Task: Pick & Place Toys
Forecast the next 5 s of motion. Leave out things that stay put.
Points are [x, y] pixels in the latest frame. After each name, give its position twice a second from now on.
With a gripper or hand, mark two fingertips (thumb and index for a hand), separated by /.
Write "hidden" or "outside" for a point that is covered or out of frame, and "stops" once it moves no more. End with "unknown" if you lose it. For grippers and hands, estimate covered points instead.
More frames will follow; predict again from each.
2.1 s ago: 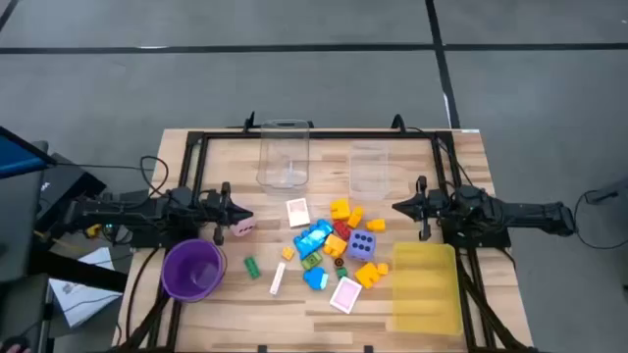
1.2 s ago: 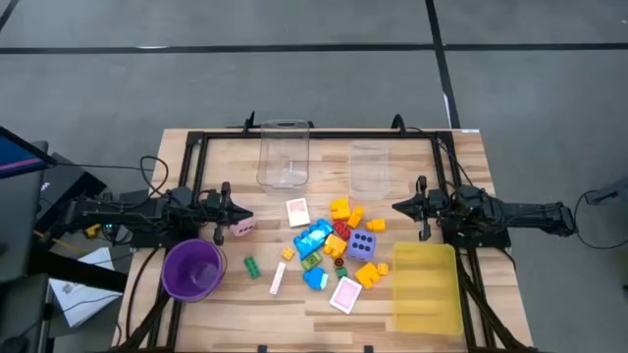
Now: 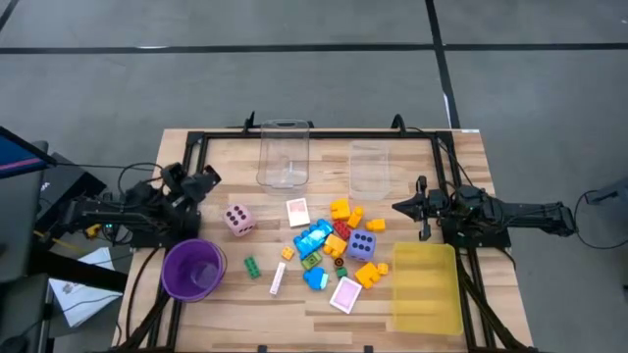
robot's left gripper: [217, 173]/[217, 174] [221, 170]/[221, 170] [220, 150]/[216, 154] [227, 114]/[225, 136] [242, 119]/[246, 147] [245, 180]/[247, 209] [251, 210]/[245, 237] [247, 211]/[238, 236] [247, 207]/[233, 229] [245, 207]/[229, 227] [246, 212]/[229, 231]
robot's right gripper: [391, 206]/[391, 206] [394, 201]/[394, 200] [426, 178]/[425, 178] [447, 169]/[435, 161] [452, 171]/[434, 160] stops

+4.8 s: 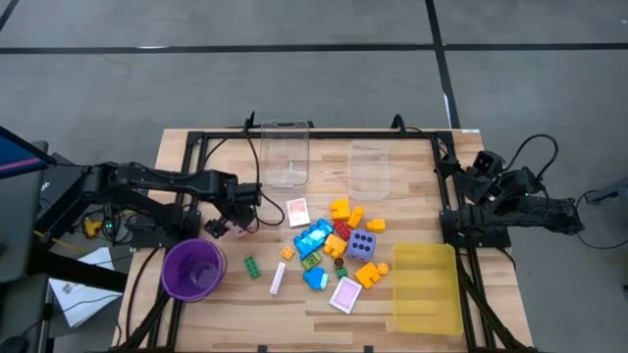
pink die: [239, 220] [239, 220] [239, 220] [238, 217] [243, 213] [275, 213] [310, 160] [314, 118] [301, 121] [294, 136] [289, 142]
robot's left gripper: [245, 211]/[228, 231] [244, 212]/[230, 231] [243, 211]/[231, 230] [244, 206]/[235, 227] [251, 203]/[245, 225] [280, 199]/[276, 224] [319, 150]/[322, 177] [308, 96]/[317, 122] [298, 113]/[302, 137] [289, 133]/[290, 155] [287, 135]/[288, 156]

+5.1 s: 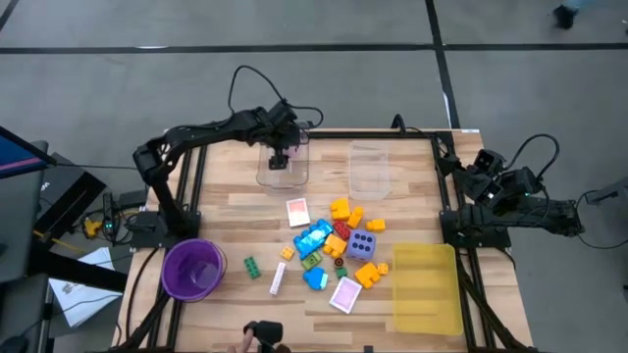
black handheld controller: [267, 342] [267, 339] [267, 336] [266, 334] [264, 335] [259, 335] [254, 335] [250, 332] [241, 341] hidden hidden
human hand: [255, 351]/[250, 329] [252, 351]/[249, 325] [250, 351]/[247, 320] [248, 351]/[245, 318] [246, 351]/[243, 317] [242, 351]/[238, 320] [238, 351]/[231, 329] [235, 350]/[229, 327] outside outside outside
robot's left gripper: [287, 136]/[288, 157] [284, 133]/[285, 154] [285, 131]/[286, 153] [283, 126]/[285, 148] [282, 125]/[284, 148] [279, 125]/[283, 147] [275, 131]/[285, 150] [274, 126]/[287, 143] [275, 116]/[287, 136] [285, 128]/[295, 151] [281, 126]/[291, 151]
robot's right gripper: [451, 171]/[434, 160] [451, 171]/[434, 160] [451, 171]/[434, 160] [451, 171]/[434, 160] [451, 171]/[434, 160] [448, 172]/[432, 161] [449, 172]/[432, 161] [449, 172]/[432, 161] [449, 172]/[432, 161] [455, 170]/[437, 158] [431, 167]/[421, 154]

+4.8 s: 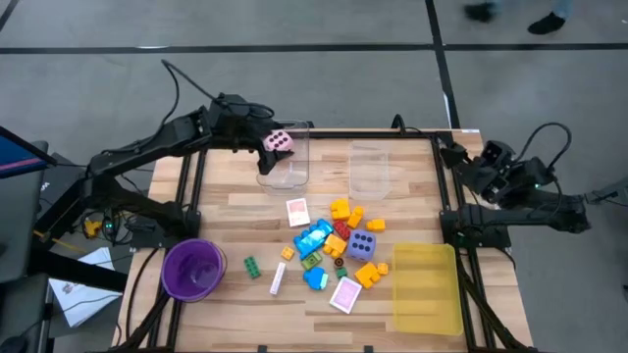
robot's left gripper: [283, 127]/[293, 152] [281, 125]/[291, 151] [280, 124]/[290, 150] [275, 120]/[285, 147] [272, 126]/[280, 155] [272, 128]/[277, 159] stops
robot's right gripper: [452, 164]/[436, 151] [422, 175]/[413, 161] [419, 225]/[408, 204] [405, 251]/[401, 225] [386, 257]/[384, 229] [373, 259]/[376, 232] [374, 257]/[381, 233] [361, 255]/[366, 229] [364, 259]/[369, 234] [357, 258]/[363, 233] [361, 258]/[368, 234]

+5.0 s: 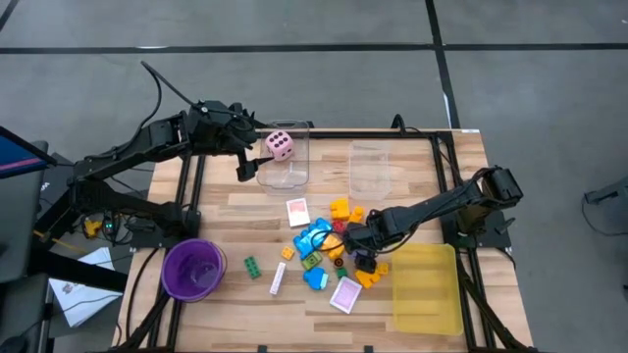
purple die: [361, 245] [359, 242] [355, 229] [343, 180] [344, 167] [346, 167] [341, 172] [334, 176] [332, 175] [327, 177] [323, 176]
robot's left gripper: [268, 128]/[274, 157] [267, 128]/[274, 158] [266, 133]/[272, 163] [286, 138]/[292, 172] [313, 151]/[319, 189] [322, 144]/[331, 183] [326, 152]/[331, 193] stops
robot's right gripper: [361, 258]/[368, 234] [361, 258]/[367, 238] [352, 242]/[363, 226] [345, 183]/[349, 179] [350, 168]/[344, 165] [353, 171]/[345, 168] [351, 177]/[342, 174] [342, 179]/[333, 177] [339, 178]/[331, 176] [333, 182]/[324, 180] [338, 185]/[325, 181]

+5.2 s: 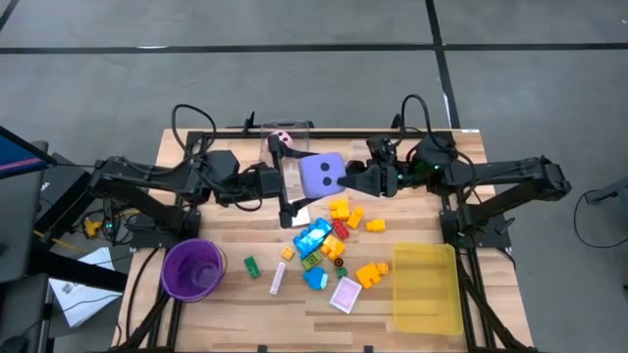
purple die: [322, 176] [295, 155] [290, 161] [294, 162] [308, 146] [312, 140] [300, 149] [289, 158] [281, 165] [281, 167] [280, 170]
robot's left gripper: [320, 151]/[327, 186] [292, 136]/[303, 169] [281, 151]/[294, 178] [296, 150]/[311, 169] [305, 124]/[322, 135] [303, 137]/[323, 146] [278, 149]/[300, 154] [267, 158]/[290, 159] [267, 170]/[289, 170] stops
robot's right gripper: [340, 184]/[326, 180] [348, 200]/[341, 194] [350, 208]/[347, 200] [352, 209]/[347, 200] [368, 213]/[357, 203] stops

